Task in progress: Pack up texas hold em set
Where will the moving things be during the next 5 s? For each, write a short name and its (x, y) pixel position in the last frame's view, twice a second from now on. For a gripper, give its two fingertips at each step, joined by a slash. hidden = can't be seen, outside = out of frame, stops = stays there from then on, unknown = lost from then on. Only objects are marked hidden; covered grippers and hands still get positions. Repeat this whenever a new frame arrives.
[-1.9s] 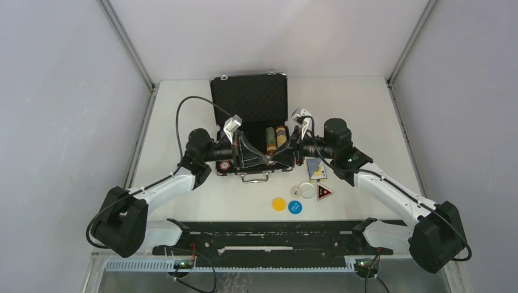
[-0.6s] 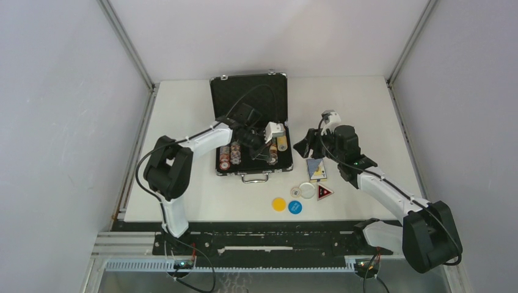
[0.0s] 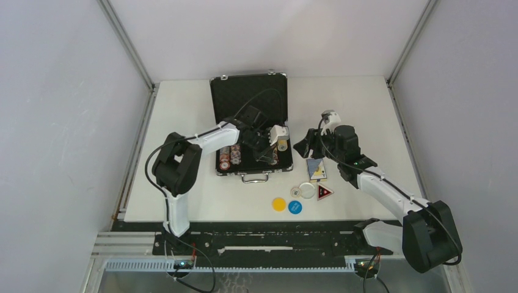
robot's left gripper: (274, 162)/(274, 162) (272, 162)/(272, 162) (273, 160)/(274, 162) (274, 151)/(275, 152) (281, 139)/(282, 141) (271, 157)/(283, 176) (280, 179)/(285, 200) (292, 175)/(294, 196) (288, 182)/(289, 203) (288, 180)/(290, 201) (290, 176)/(293, 197)
robot's right gripper: (293, 146)/(306, 145) (293, 147)/(305, 145) (293, 148)/(305, 146) (292, 148)/(305, 146) (298, 148)/(311, 146) (303, 146)/(317, 145) (304, 149)/(318, 147) stops

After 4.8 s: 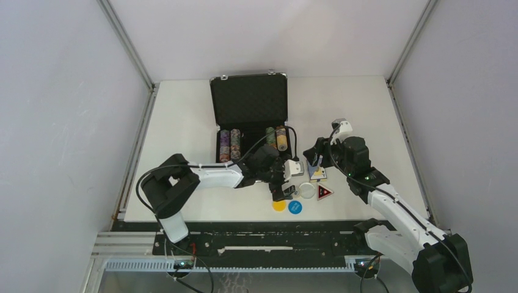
robot's left gripper: (290, 177)/(293, 198) (290, 178)/(293, 199) (291, 178)/(294, 197) (293, 178)/(296, 198) (294, 180)/(297, 200) (296, 181)/(298, 200) (297, 181)/(300, 201) (298, 183)/(300, 201) (298, 185)/(300, 201) stops

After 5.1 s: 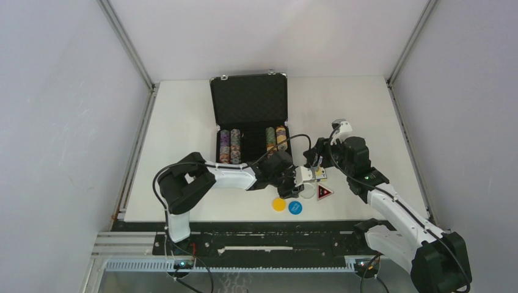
blue card deck box: (316, 169) (316, 169) (316, 169) (316, 169) hidden (316, 169) (316, 169) (316, 169) (312, 164) (305, 155) (292, 165)
robot's left gripper: (297, 187)/(298, 196) (293, 186)/(294, 196) (292, 184)/(293, 194) (292, 178)/(294, 189) (285, 162)/(291, 180) (245, 137)/(267, 148) (239, 138)/(261, 145) (235, 138)/(258, 144) (235, 140)/(257, 145) (251, 125)/(265, 126) (274, 156)/(282, 158)
robot's right gripper: (303, 153)/(316, 151) (302, 154)/(315, 151) (303, 152)/(315, 150) (303, 160)/(312, 161) (295, 173)/(305, 172) (304, 173)/(318, 173) (307, 166)/(328, 167) (306, 171)/(326, 172) (307, 168)/(324, 169) (299, 163)/(315, 158) (287, 177)/(300, 167)

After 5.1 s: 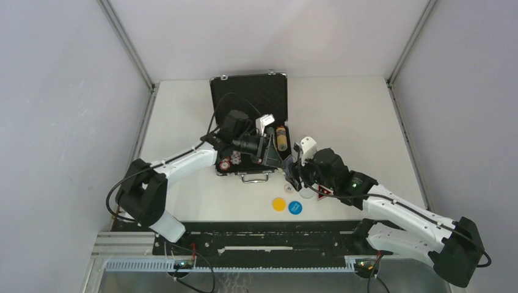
blue card deck box: (291, 168) (291, 168) (279, 146) (259, 129) (253, 129) (253, 134) (253, 138) stops
robot's left gripper: (279, 165)/(285, 166) (285, 168)/(286, 168) (273, 149)/(275, 149) (251, 128)/(253, 127) (246, 133)/(249, 132) (249, 137)/(251, 136) (242, 142)/(253, 136) (232, 132)/(245, 127) (242, 139)/(254, 136) (244, 141)/(256, 138) (245, 130)/(258, 127)
robot's right gripper: (286, 178)/(299, 167) (286, 179)/(299, 167) (290, 166)/(311, 156) (303, 162)/(324, 158) (303, 164)/(323, 161) (302, 164)/(322, 161) (301, 165)/(320, 161) stops

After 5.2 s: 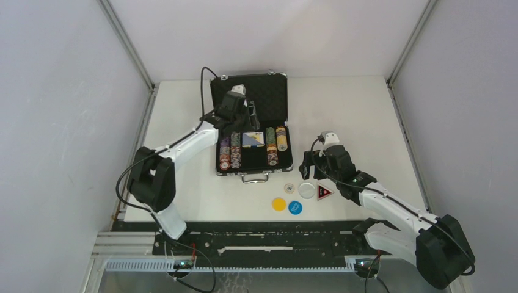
blue round blind button: (295, 207) (295, 207) (295, 207) hidden hidden hidden hidden hidden hidden hidden (259, 162)
robot's left gripper: (247, 127)/(259, 125) (249, 142)/(260, 141) (229, 122)/(246, 119) (210, 145)/(230, 141) (211, 148)/(231, 143) (212, 149)/(232, 144) stops
robot's right gripper: (300, 168)/(319, 165) (300, 168)/(318, 165) (297, 178)/(316, 174) (284, 198)/(302, 192) (287, 211)/(305, 206) (290, 209)/(304, 206) (291, 207)/(303, 204) (289, 194)/(302, 192) (273, 170)/(285, 167) (256, 155)/(267, 151) (253, 152)/(272, 146)

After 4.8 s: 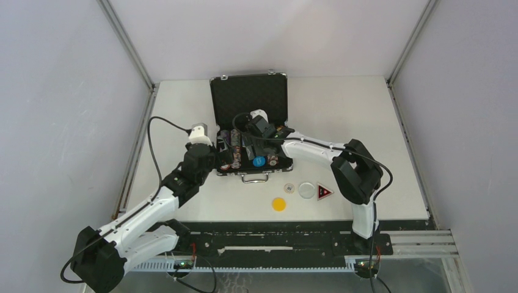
robot's right gripper: (251, 153)/(269, 147) (274, 163)/(293, 158) (295, 188)/(316, 186) (295, 188)/(316, 186) (295, 186)/(316, 185) (297, 183)/(318, 183) (293, 190)/(313, 188) (300, 189)/(321, 190) (301, 192)/(322, 192) (295, 187)/(313, 187) (295, 189)/(311, 189)

